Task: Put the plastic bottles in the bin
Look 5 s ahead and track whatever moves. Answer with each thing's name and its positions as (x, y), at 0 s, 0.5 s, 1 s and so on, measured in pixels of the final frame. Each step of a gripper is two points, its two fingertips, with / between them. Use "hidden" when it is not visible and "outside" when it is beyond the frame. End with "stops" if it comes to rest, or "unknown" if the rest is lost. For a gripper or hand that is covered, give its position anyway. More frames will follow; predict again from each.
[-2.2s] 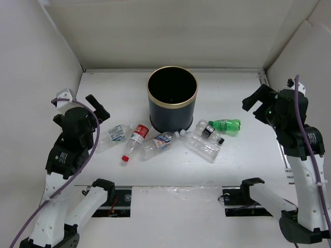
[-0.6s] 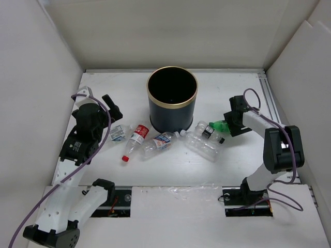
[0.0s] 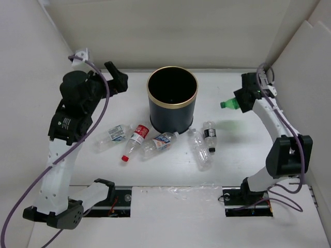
green plastic bottle: (236, 103) (211, 73) (154, 71) (160, 74) (171, 79) (183, 84) hidden hidden hidden hidden hidden
small bottle with black label: (210, 136) (210, 136) (210, 136) (210, 136) (210, 136) (210, 136) (210, 136) (214, 134) (222, 124) (193, 93) (180, 79)
robot's left gripper: (106, 81)/(127, 76) (149, 70)/(161, 79) (150, 79)/(160, 92) (156, 78)/(160, 83) (161, 64)/(166, 66) (176, 74)/(187, 78) (165, 60)/(179, 64) (136, 65)/(154, 69) (156, 80)/(171, 84) (170, 86)/(175, 100) (168, 87)/(172, 103)
robot's right gripper: (238, 97)/(243, 107) (205, 61)/(214, 67) (146, 71)/(155, 69) (141, 66)/(150, 62) (194, 63)/(211, 65) (214, 93)/(233, 97) (205, 117)/(223, 121) (203, 129)/(218, 132) (219, 117)/(229, 121) (192, 77)/(198, 76) (150, 81)/(154, 77)

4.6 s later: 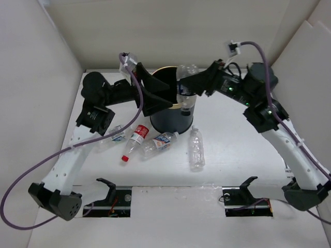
small bottle with black label: (187, 88) (179, 78) (171, 67) (168, 60) hidden hidden hidden hidden hidden hidden hidden
clear unlabelled bottle: (196, 149) (196, 149) (196, 149) (196, 148) (197, 147) (199, 146) (200, 145) (192, 121) (180, 104) (164, 96) (163, 71)
robot's left gripper: (169, 86)/(172, 103) (169, 87)/(173, 102) (169, 66)/(175, 72) (174, 64)/(187, 70) (161, 55)/(177, 59) (144, 92)/(160, 96) (149, 105)/(162, 110) (165, 105)/(171, 116) (168, 104)/(171, 116) (170, 104)/(172, 115) (174, 80)/(177, 83)
robot's right gripper: (181, 79)/(186, 77) (148, 81)/(152, 77) (182, 72)/(193, 70) (206, 126)/(222, 127) (195, 146)/(212, 149) (188, 143)/(202, 144) (197, 147)/(206, 148) (198, 114)/(205, 113) (169, 103)/(175, 99) (153, 97)/(156, 92) (167, 84)/(176, 79)

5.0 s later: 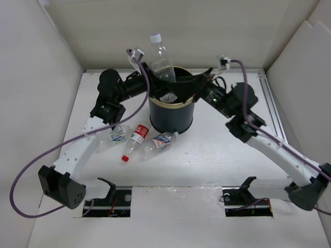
clear unlabelled bottle: (163, 70) (167, 58) (177, 96) (177, 97) stops
bottle with blue and orange label: (159, 144) (159, 144) (159, 144) (158, 144) (156, 144) (161, 151) (176, 161) (197, 128) (173, 118) (166, 91) (167, 55)
bottle with red label and cap: (136, 141) (136, 141) (136, 141) (133, 139) (131, 137) stops
robot's left gripper: (174, 80)/(177, 83) (171, 67)/(177, 68) (163, 61)/(178, 64) (131, 77)/(151, 79) (120, 102)/(139, 102) (121, 106)/(140, 108) (134, 110)/(151, 115) (162, 117)/(167, 128) (167, 117)/(168, 129) (167, 117)/(168, 123) (170, 63)/(177, 66)
robot's right gripper: (167, 84)/(176, 79) (221, 92)/(234, 88) (199, 102)/(215, 106) (163, 127)/(178, 136) (157, 131)/(171, 141) (159, 139)/(170, 149) (171, 155)/(183, 163) (193, 118)/(203, 123) (164, 111)/(176, 106) (150, 98)/(161, 91) (207, 85)/(222, 85)

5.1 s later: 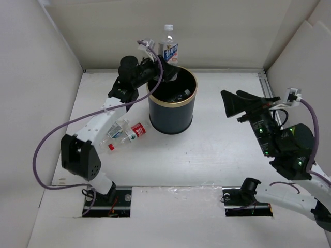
bottle with blue and orange label: (169, 54) (170, 82) (168, 96) (167, 96) (167, 96) (167, 96) (167, 96) (167, 96) hidden hidden (167, 96)
bottle with white and blue label: (112, 132) (112, 132) (112, 132) (112, 132) (112, 131) (110, 127) (110, 123) (114, 99) (119, 87) (125, 88) (154, 66)
bottle with red label and cap: (129, 135) (129, 135) (129, 135) (129, 135) (129, 135) (131, 138) (141, 146) (152, 154) (163, 162) (174, 170) (184, 177)
robot's left gripper: (171, 65)/(179, 67) (163, 67)/(178, 70) (117, 94)/(131, 80) (112, 133)/(113, 114) (104, 140)/(102, 121) (104, 141)/(103, 123) (103, 129)/(103, 122) (102, 80)/(107, 74) (119, 78)/(125, 77) (123, 79)/(129, 79) (107, 73)/(121, 68)
robot's right gripper: (222, 90)/(236, 89) (218, 104)/(235, 102) (208, 108)/(225, 105) (184, 122)/(199, 116) (177, 127)/(191, 120) (176, 127)/(189, 120) (177, 126)/(191, 119) (161, 112)/(175, 97) (131, 97)/(147, 82) (117, 104)/(124, 98) (144, 75)/(153, 72)

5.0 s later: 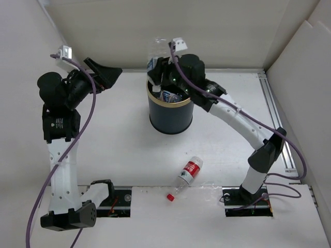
bottle with white and blue label: (157, 64) (174, 81) (176, 84) stops
bottle with red label and cap: (185, 178) (180, 174) (173, 169) (165, 164) (165, 164) (167, 167) (156, 159) (142, 145) (126, 130) (117, 94) (130, 51)
robot's left gripper: (107, 74)/(121, 68) (116, 100)/(130, 98) (122, 119)/(135, 118) (118, 123)/(131, 118) (121, 122)/(134, 119) (115, 123)/(129, 117) (129, 124)/(139, 122) (139, 129)/(143, 139) (141, 131)/(143, 143) (133, 102)/(137, 104) (143, 56)/(147, 56)
robot's right gripper: (148, 73)/(158, 70) (162, 68)/(180, 65) (177, 100)/(196, 102) (177, 150)/(195, 156) (168, 148)/(184, 156) (165, 156)/(172, 159) (160, 155)/(168, 158) (151, 127)/(160, 127) (118, 119)/(128, 116) (126, 105)/(149, 100) (191, 94)/(211, 95)

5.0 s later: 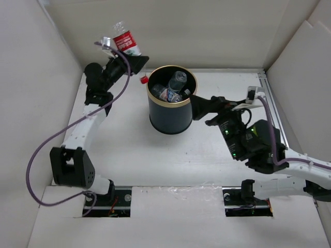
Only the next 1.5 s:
bottle with red label and cap: (129, 51) (161, 50) (181, 70) (185, 77)
robot's left gripper: (143, 56)/(147, 56) (168, 53)/(178, 53) (163, 54)/(177, 53) (118, 51)/(138, 50)
robot's right gripper: (191, 94)/(211, 95) (220, 99)/(237, 102) (225, 104)/(242, 106) (226, 110)/(245, 111)

